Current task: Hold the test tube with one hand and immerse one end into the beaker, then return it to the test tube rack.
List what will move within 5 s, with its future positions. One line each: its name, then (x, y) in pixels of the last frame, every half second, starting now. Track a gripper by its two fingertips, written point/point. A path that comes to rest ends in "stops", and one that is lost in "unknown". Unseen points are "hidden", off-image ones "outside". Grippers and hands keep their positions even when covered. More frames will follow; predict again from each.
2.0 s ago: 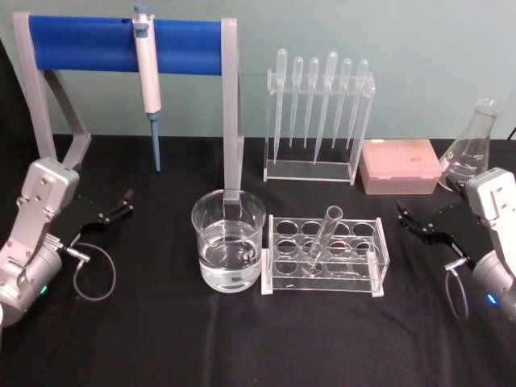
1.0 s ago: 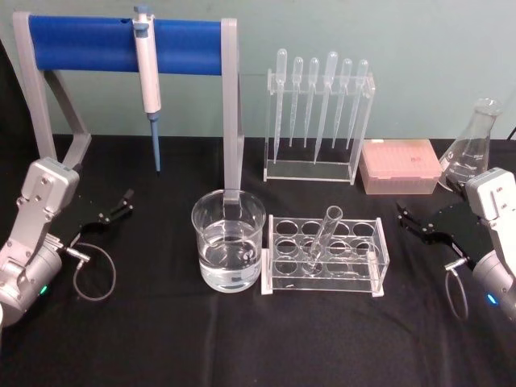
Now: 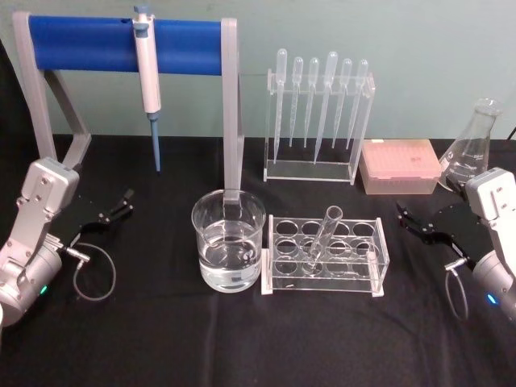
clear glass test tube: (322, 239) (322, 239) (322, 239) (322, 239) (322, 239) (322, 239) (322, 239) (323, 239) (323, 239) (324, 228) (325, 210)
robot's right gripper: (401, 208)/(447, 183) (401, 208)/(447, 183) (411, 196)/(458, 172) (400, 219)/(438, 184) (364, 258)/(393, 212) (322, 260)/(350, 213) (304, 253)/(331, 209) (304, 250)/(330, 210) (310, 240)/(324, 218) (316, 234)/(323, 223) (317, 209)/(325, 198)

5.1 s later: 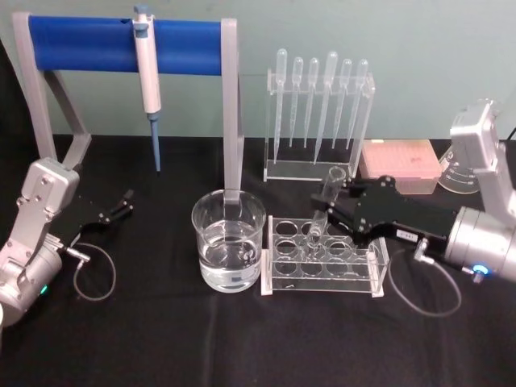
clear glass test tube: (326, 206) (325, 186) (324, 165) (324, 157) stops
robot's right gripper: (316, 203)/(323, 192) (316, 161)/(323, 149) (316, 144)/(323, 133) stops

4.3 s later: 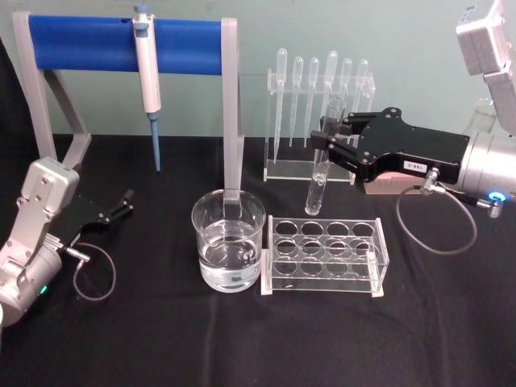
clear glass test tube: (324, 156) (324, 156) (324, 156) (324, 156) (324, 156) (324, 156) (317, 153) (281, 142) (251, 153) (236, 187) (233, 214)
robot's right gripper: (317, 142)/(324, 131) (317, 142)/(324, 131) (317, 142)/(324, 131) (317, 142)/(324, 131) (317, 142)/(324, 131) (317, 142)/(324, 131) (317, 142)/(324, 131) (278, 124)/(285, 112) (237, 139)/(244, 127) (225, 177)/(232, 165) (224, 206)/(230, 194)

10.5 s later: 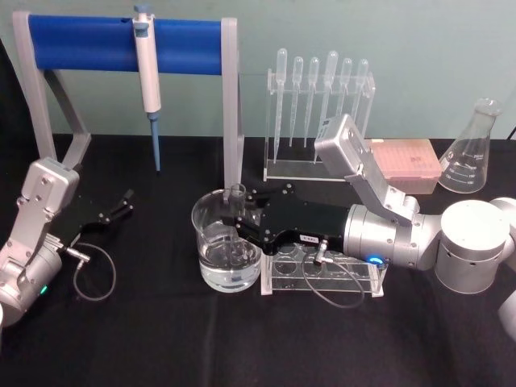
clear glass test tube: (238, 227) (238, 227) (238, 227) (237, 223) (236, 219) (254, 187) (285, 174) (327, 190) (329, 206) (326, 222) (322, 231)
robot's right gripper: (227, 219)/(233, 208) (227, 219)/(233, 208) (227, 219)/(233, 208) (227, 219)/(233, 208) (226, 212)/(232, 200) (237, 170)/(243, 157) (280, 158)/(286, 144) (322, 183)/(329, 170) (322, 197)/(328, 184) (318, 212)/(325, 200) (313, 227)/(319, 216)

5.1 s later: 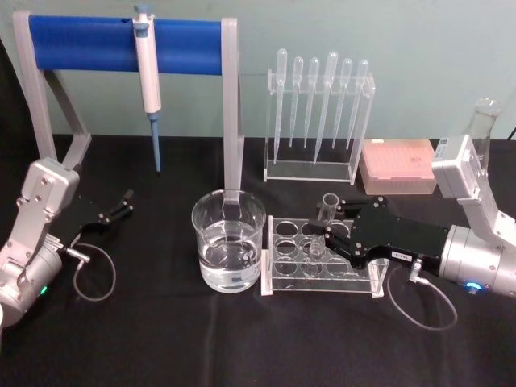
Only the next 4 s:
robot's right gripper: (313, 227)/(319, 216) (310, 231)/(321, 209) (315, 205)/(343, 161) (370, 175)/(417, 150) (375, 195)/(424, 176) stops

